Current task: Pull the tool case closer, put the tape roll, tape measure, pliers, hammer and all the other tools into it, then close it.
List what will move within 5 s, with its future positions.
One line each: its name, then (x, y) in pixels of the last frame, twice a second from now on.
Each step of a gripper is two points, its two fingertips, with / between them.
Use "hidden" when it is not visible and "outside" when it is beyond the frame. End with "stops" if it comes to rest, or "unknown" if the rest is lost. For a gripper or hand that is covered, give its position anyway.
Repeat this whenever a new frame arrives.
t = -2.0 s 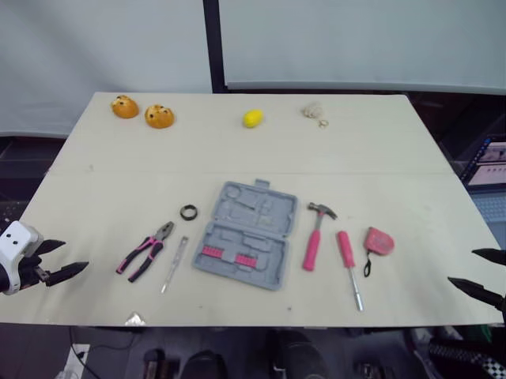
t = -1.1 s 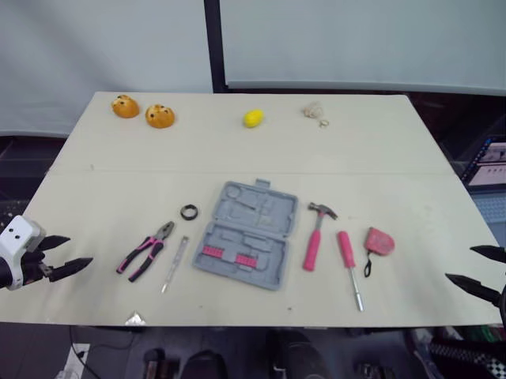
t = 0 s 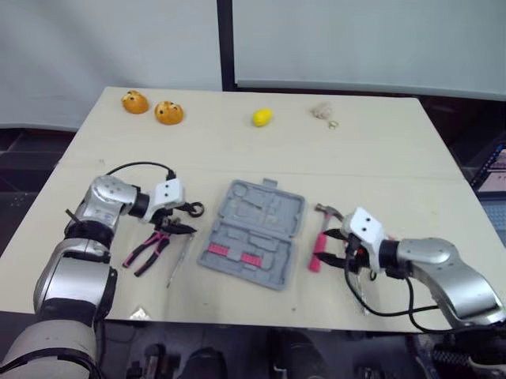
gray tool case: (251, 235) (251, 235) (252, 235) (253, 235) (254, 247) (256, 262) (257, 275) (256, 283) (257, 287) (257, 289) (257, 291)
left gripper: (195, 208)/(197, 231) (205, 209)/(206, 223) (212, 212)/(213, 219) (216, 214)/(217, 218) (218, 230)/(219, 233) (219, 248)/(219, 251) (219, 264)/(219, 267) (217, 271)/(218, 273) (217, 276)/(217, 278) (217, 277)/(217, 280) (204, 282)/(205, 285)
right gripper: (323, 232)/(313, 253) (312, 234)/(307, 247) (304, 236)/(300, 242) (296, 236)/(293, 238) (295, 246)/(293, 247) (297, 258)/(295, 260) (298, 269)/(296, 271) (297, 276)/(296, 278) (297, 279)/(296, 281) (297, 281)/(296, 282) (310, 282)/(308, 284)

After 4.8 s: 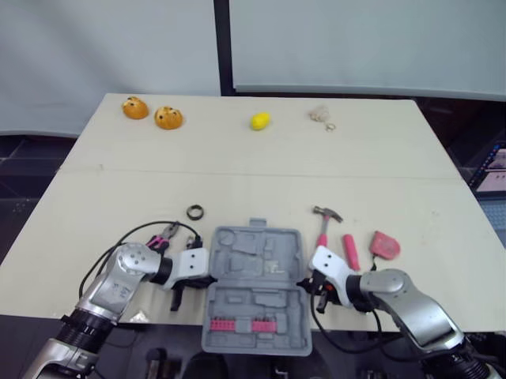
black tape roll: (195, 212) (193, 212) (195, 211) (198, 210) (198, 210) (198, 210) (198, 209) (208, 210) (217, 211) (227, 225) (235, 237)
left gripper: (217, 279)/(217, 281) (186, 287)/(188, 292) (86, 265)/(104, 280) (104, 225)/(120, 250) (154, 209)/(159, 232) (191, 205)/(188, 224) (203, 208)/(201, 226) (212, 209)/(209, 223) (221, 210)/(217, 220) (230, 221)/(226, 230) (239, 232)/(233, 241)
right gripper: (297, 283)/(296, 284) (328, 280)/(326, 283) (458, 268)/(433, 285) (466, 232)/(437, 255) (393, 221)/(368, 247) (341, 221)/(319, 249) (341, 227)/(318, 253) (346, 240)/(324, 271) (352, 253)/(330, 289) (351, 258)/(329, 293) (349, 260)/(327, 294)

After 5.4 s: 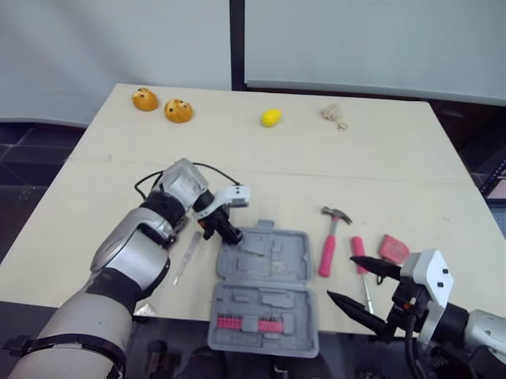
black tape roll: (234, 236) (234, 237) (233, 238) (232, 240) (232, 240) (232, 240) (232, 242) (231, 242) (230, 242) (228, 243) (225, 244)
left gripper: (241, 234)/(236, 243) (241, 234)/(236, 244) (241, 235)/(236, 245) (232, 223)/(233, 240) (239, 227)/(241, 235) (241, 231)/(242, 239) (240, 235)/(240, 242) (231, 226)/(234, 238) (211, 222)/(216, 238) (134, 235)/(151, 250) (58, 248)/(86, 261)
right gripper: (350, 258)/(327, 291) (351, 257)/(327, 289) (352, 255)/(328, 287) (353, 255)/(330, 286) (356, 252)/(333, 284) (356, 250)/(334, 282) (356, 253)/(334, 285) (362, 248)/(340, 279) (379, 247)/(357, 275) (442, 260)/(416, 283) (504, 273)/(476, 291)

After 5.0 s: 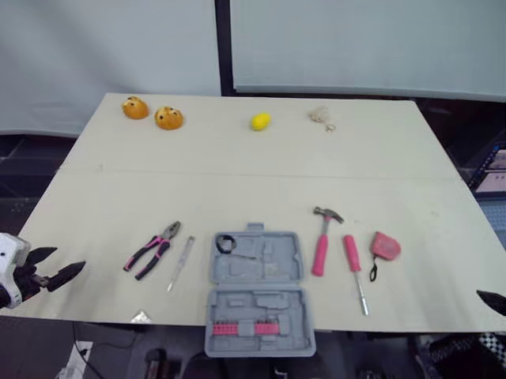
gray tool case: (259, 294) (249, 297) (247, 297) (251, 296) (255, 294) stops
black tape roll: (225, 244) (211, 248) (209, 249) (215, 247) (222, 245) stops
pink tape measure: (385, 246) (367, 238) (365, 238) (373, 241) (382, 244) (382, 244) (382, 244) (381, 258) (380, 272) (379, 287) (381, 303)
pink and black pliers: (153, 250) (136, 261) (134, 261) (141, 256) (149, 252) stops
left gripper: (58, 248)/(86, 261) (109, 219)/(130, 241) (188, 219)/(191, 255) (245, 221)/(238, 264) (274, 214)/(263, 258) (274, 212)/(265, 256) (275, 210)/(266, 254) (260, 220)/(250, 263) (244, 229)/(234, 272) (229, 238)/(218, 281) (228, 241)/(217, 286)
right gripper: (504, 273)/(476, 291) (467, 271)/(433, 287) (413, 260)/(379, 274) (384, 257)/(356, 264) (373, 257)/(353, 257) (371, 260)/(357, 260) (370, 262)/(361, 264) (373, 278)/(366, 280) (376, 294)/(371, 295) (379, 310)/(376, 311) (387, 329)/(378, 331)

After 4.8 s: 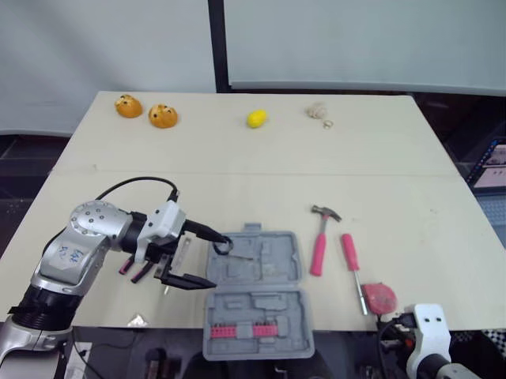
pink tape measure: (379, 298) (383, 310) (385, 310) (383, 308) (383, 307) (383, 305) (357, 283) (305, 245) (287, 240) (280, 243) (277, 244)
left gripper: (228, 241)/(217, 286) (228, 241)/(217, 286) (236, 241)/(221, 287) (239, 242)/(227, 289) (237, 244)/(225, 292) (236, 243)/(225, 291) (220, 235)/(213, 278) (209, 235)/(205, 274) (210, 233)/(206, 272) (212, 229)/(209, 268) (213, 225)/(210, 265)
right gripper: (380, 323)/(377, 324) (398, 337)/(380, 341) (416, 285)/(414, 327) (389, 291)/(399, 334) (381, 289)/(388, 328) (376, 288)/(382, 322) (349, 267)/(353, 301) (299, 230)/(300, 261) (283, 227)/(283, 253) (278, 230)/(278, 256) (275, 229)/(273, 260)

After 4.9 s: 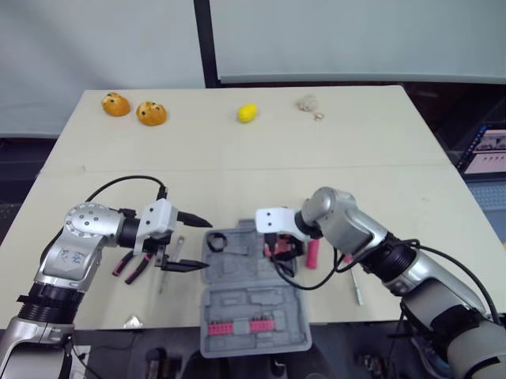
pink and black pliers: (142, 253) (145, 251) (143, 253) (144, 253) (145, 253) (146, 252) (149, 251) (151, 250) (152, 249) (153, 247) (156, 240)
left gripper: (213, 226)/(210, 265) (213, 224)/(210, 263) (213, 220)/(212, 259) (213, 220)/(211, 258) (210, 218)/(211, 255) (153, 234)/(168, 261) (81, 255)/(106, 272) (109, 247)/(131, 266) (146, 239)/(164, 257) (159, 234)/(173, 250) (164, 227)/(174, 241)
right gripper: (275, 230)/(274, 259) (274, 227)/(273, 264) (273, 231)/(270, 249) (277, 232)/(273, 248) (287, 227)/(282, 241) (366, 241)/(353, 261) (451, 250)/(429, 278) (370, 227)/(358, 266) (302, 221)/(296, 266) (297, 222)/(292, 266) (305, 215)/(300, 260)

